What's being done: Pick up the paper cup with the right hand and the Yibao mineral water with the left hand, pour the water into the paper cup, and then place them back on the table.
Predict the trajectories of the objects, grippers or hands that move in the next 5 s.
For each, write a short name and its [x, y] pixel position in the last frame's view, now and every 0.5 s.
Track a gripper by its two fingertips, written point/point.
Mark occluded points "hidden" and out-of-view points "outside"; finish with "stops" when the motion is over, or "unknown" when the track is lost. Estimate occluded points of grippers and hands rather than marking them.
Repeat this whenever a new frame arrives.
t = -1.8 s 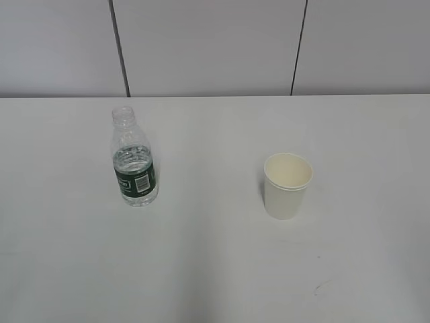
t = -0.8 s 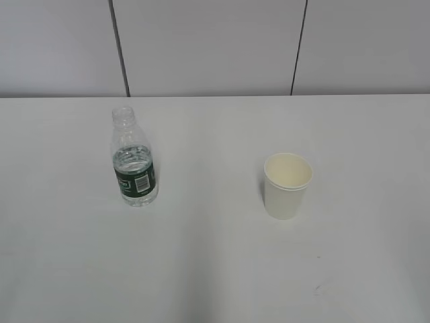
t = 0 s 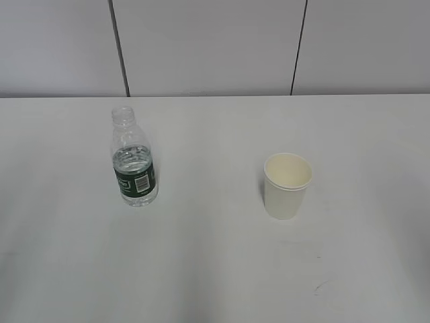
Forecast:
robot's left gripper: outside outside outside outside outside/[20, 144] outside/[19, 139] outside/[19, 135] outside/[20, 131] outside/[20, 127] stops
robot's right gripper: outside outside outside outside [382, 184]/[416, 179] [351, 224]/[379, 216] [350, 231]/[378, 223] [344, 217]/[380, 206] [326, 202]/[359, 190] [306, 204]/[334, 189] [279, 212]/[304, 193]

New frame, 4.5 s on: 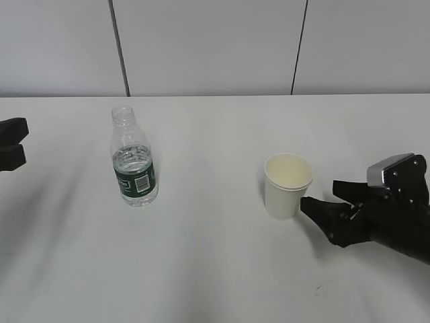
white paper cup: [287, 185] [286, 185] [285, 182] [284, 179] [283, 177] [283, 175] stops
robot's left gripper: outside/[20, 127] outside/[19, 124] outside/[19, 123] outside/[19, 123] outside/[19, 123] outside/[19, 123] outside/[20, 123] outside/[20, 124] outside/[21, 129] [23, 130]/[52, 135] [72, 149]/[98, 157]
robot's right gripper: [305, 205]/[333, 189] [278, 211]/[303, 192] [277, 193]/[303, 177] [270, 197]/[294, 180] [269, 191]/[293, 175] [267, 191]/[291, 176] [266, 189]/[288, 175] stops

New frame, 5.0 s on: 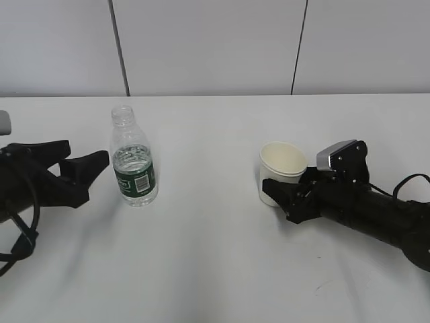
clear water bottle with green label: [134, 159] [134, 159] [135, 159] [137, 158] [138, 157] [136, 157] [132, 154] [125, 151] [117, 149] [109, 145] [104, 141]
white paper cup: [282, 174] [282, 174] [282, 174] [282, 174] [277, 177] [269, 182] [253, 183] [234, 182] [227, 180] [221, 178] [211, 177]
robot's left gripper: [75, 151]/[101, 159] [97, 167]/[120, 175] [125, 153]/[146, 164] [132, 148]/[153, 157] [134, 149]/[152, 156] [135, 149]/[151, 156] [133, 144]/[150, 152] [126, 143]/[143, 154] [117, 142]/[134, 156] [107, 134]/[123, 150] [113, 130]/[128, 148]
robot's right gripper: [268, 186]/[288, 174] [268, 186]/[288, 174] [267, 186]/[288, 174] [267, 186]/[288, 174] [263, 192]/[283, 178] [257, 198]/[275, 182] [249, 199]/[265, 181] [223, 196]/[238, 177] [217, 198]/[229, 179] [215, 199]/[226, 180] [204, 193]/[211, 175]

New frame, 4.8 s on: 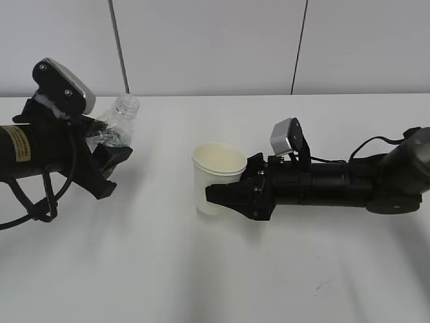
clear water bottle with green label: [105, 143] [103, 139] [101, 135] [99, 132] [95, 127] [92, 124] [88, 120] [86, 117] [91, 115] [89, 113] [89, 112]
white paper cup: [218, 178] [203, 177] [188, 177] [180, 176] [177, 174] [176, 170] [178, 171] [179, 173] [178, 175] [177, 176] [175, 178]
robot's left gripper: [109, 132]/[125, 150] [117, 128]/[130, 148] [105, 117]/[118, 140] [108, 119]/[118, 143] [109, 110]/[116, 137] [106, 109]/[110, 137] [100, 107]/[104, 135] [101, 104]/[103, 133] [105, 104]/[106, 132] [101, 102]/[101, 130] [101, 100]/[100, 128]
robot's right gripper: [210, 193]/[219, 174] [196, 195]/[202, 176] [185, 193]/[191, 174] [180, 192]/[186, 173] [178, 188]/[183, 170] [177, 182]/[183, 165] [179, 185]/[185, 168] [180, 187]/[186, 170] [180, 189]/[185, 172] [180, 189]/[185, 173] [176, 192]/[182, 175]

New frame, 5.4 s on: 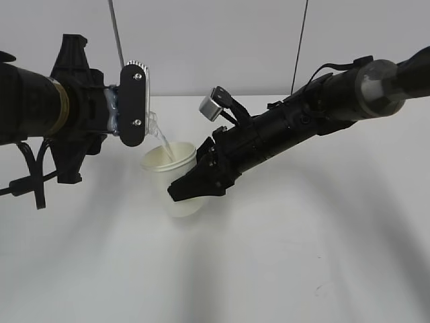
clear water bottle with green label: [89, 110] [89, 108] [89, 107] [89, 106] [90, 113] [96, 120] [104, 128] [111, 134] [103, 123] [95, 109] [95, 97]
white paper cup: [175, 178] [175, 178] [175, 178] [175, 178] [175, 178] [177, 176] [180, 172] [182, 168] [187, 159] [197, 142] [228, 123]
robot's left gripper: [101, 98]/[101, 127] [101, 97]/[100, 126] [100, 95]/[98, 123] [100, 94]/[98, 123] [99, 99]/[100, 128] [101, 112]/[109, 139] [110, 120]/[124, 144] [114, 122]/[133, 142] [105, 111]/[126, 126] [93, 97]/[114, 108] [94, 85]/[116, 94]
robot's right gripper: [176, 192]/[182, 175] [176, 192]/[182, 175] [176, 192]/[182, 175] [176, 192]/[182, 175] [176, 191]/[182, 175] [176, 191]/[182, 174] [178, 187]/[186, 170] [180, 181]/[189, 164] [185, 172]/[197, 156] [192, 152]/[207, 138] [222, 131]/[238, 122]

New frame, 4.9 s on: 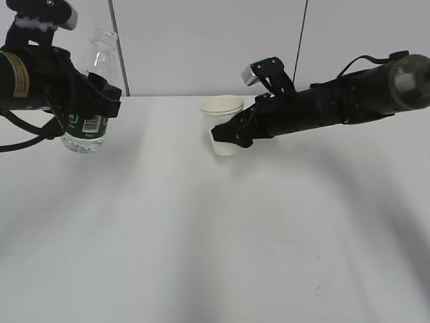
clear water bottle with green label: [93, 94] [108, 112] [112, 116] [108, 111] [106, 109] [105, 109] [106, 110] [111, 118] [114, 121] [115, 121] [117, 118]
white paper cup: [224, 124] [251, 114] [265, 112] [291, 121] [311, 128] [322, 131] [325, 130] [323, 134] [316, 135] [308, 138] [300, 143]
robot's left gripper: [92, 84]/[114, 94] [109, 104]/[129, 113] [112, 107]/[131, 113] [108, 102]/[126, 107] [106, 102]/[124, 107] [106, 101]/[125, 107] [106, 101]/[125, 107] [111, 110]/[129, 115] [115, 114]/[133, 119] [115, 113]/[133, 119] [118, 110]/[135, 116]
robot's right gripper: [217, 134]/[233, 124] [245, 123]/[261, 114] [260, 121]/[275, 112] [284, 132]/[297, 122] [303, 140]/[315, 129] [314, 142]/[326, 131] [316, 140]/[329, 129] [314, 148]/[327, 137] [310, 146]/[322, 134] [298, 151]/[310, 138] [291, 156]/[303, 142]

